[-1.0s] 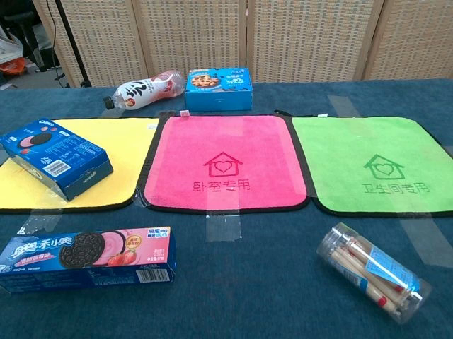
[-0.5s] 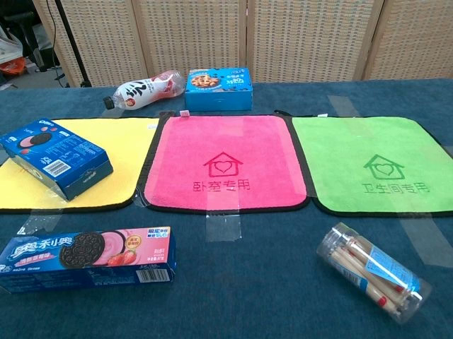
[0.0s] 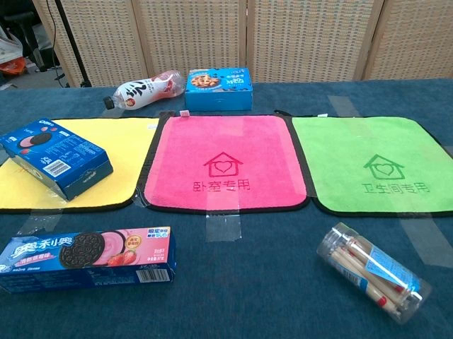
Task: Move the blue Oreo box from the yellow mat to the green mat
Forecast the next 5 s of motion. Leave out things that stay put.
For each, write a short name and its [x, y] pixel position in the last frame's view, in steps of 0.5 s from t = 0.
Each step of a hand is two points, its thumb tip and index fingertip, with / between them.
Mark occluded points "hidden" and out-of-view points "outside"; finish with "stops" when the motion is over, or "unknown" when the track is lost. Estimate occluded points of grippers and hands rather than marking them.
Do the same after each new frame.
blue Oreo box: [56, 159] [56, 159] [60, 159] [82, 162] [115, 163] [135, 162] [159, 163] [166, 167] stops
left robot hand: outside outside outside [28, 136]/[40, 117] [79, 129]/[87, 109] [130, 121]/[136, 99] [179, 119]/[182, 95] [195, 104]/[198, 76] [133, 113]/[137, 45] [76, 151]/[108, 77] [69, 182]/[108, 111]

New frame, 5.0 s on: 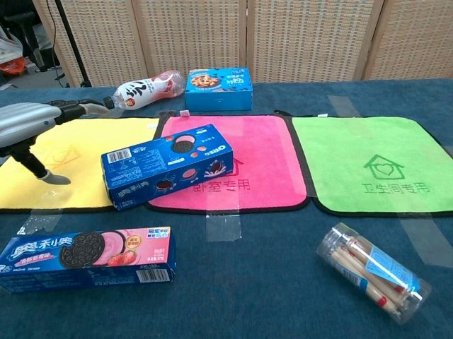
blue Oreo box: [166, 167] [195, 161] [255, 156] [258, 156] [258, 156] [258, 156] [258, 156] [258, 156] [305, 150] [367, 142] [386, 141]
left robot hand: [69, 182]/[108, 111] [137, 167]/[166, 100] [195, 160]/[222, 94] [101, 116]/[132, 42] outside outside outside outside outside outside outside
right robot hand: outside outside outside outside [442, 60]/[388, 28] [260, 121]/[212, 111] [186, 115]/[161, 139] [193, 146]/[176, 165] [252, 143]/[249, 166] [322, 128]/[317, 153] [359, 108]/[347, 127]

